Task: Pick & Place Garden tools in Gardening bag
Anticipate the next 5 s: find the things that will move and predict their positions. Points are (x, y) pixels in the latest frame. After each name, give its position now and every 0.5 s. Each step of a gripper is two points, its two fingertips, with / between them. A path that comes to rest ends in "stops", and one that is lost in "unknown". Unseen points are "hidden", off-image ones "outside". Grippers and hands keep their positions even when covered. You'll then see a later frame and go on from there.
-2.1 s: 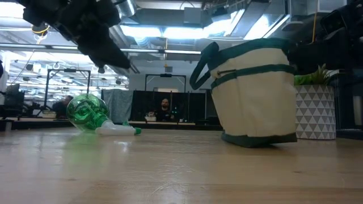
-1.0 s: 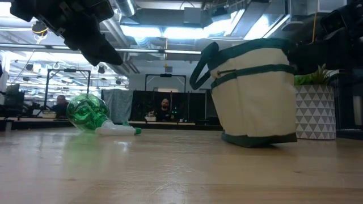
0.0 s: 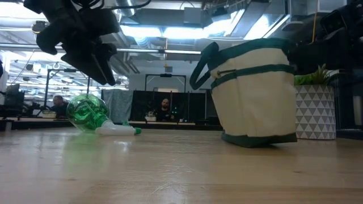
green spray bottle: (96, 116) (96, 116) (96, 116) (92, 117) (87, 115) (106, 107) (121, 94) (110, 77) (114, 47) (120, 45) (128, 41)
robot's left gripper: (112, 84)/(104, 83) (119, 94)/(108, 97) (108, 110)/(92, 114) (107, 122)/(90, 127) (99, 131)/(90, 134) (144, 103)/(139, 105) (149, 96)/(145, 96) (136, 68)/(132, 67) (135, 25)/(132, 20) (139, 25)/(137, 20) (148, 20)/(146, 14)

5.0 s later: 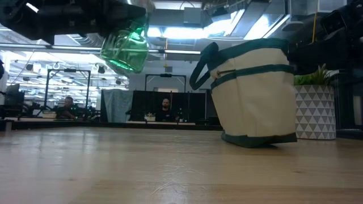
green spray bottle: (128, 41) (146, 29) (179, 11) (207, 7) (229, 9) (243, 17) (245, 32) (247, 50) (250, 67) (254, 72) (257, 76)
robot's left gripper: (148, 20)/(146, 14) (164, 6)/outside outside outside outside outside (252, 8)/outside (253, 24)/(256, 14) (250, 31)/(254, 18) (246, 5)/outside outside

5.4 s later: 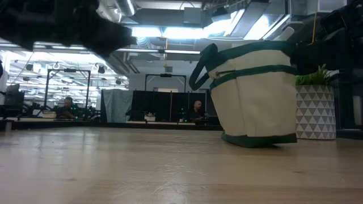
robot's left gripper: (139, 38)/(135, 31) (119, 54)/(115, 48) stops

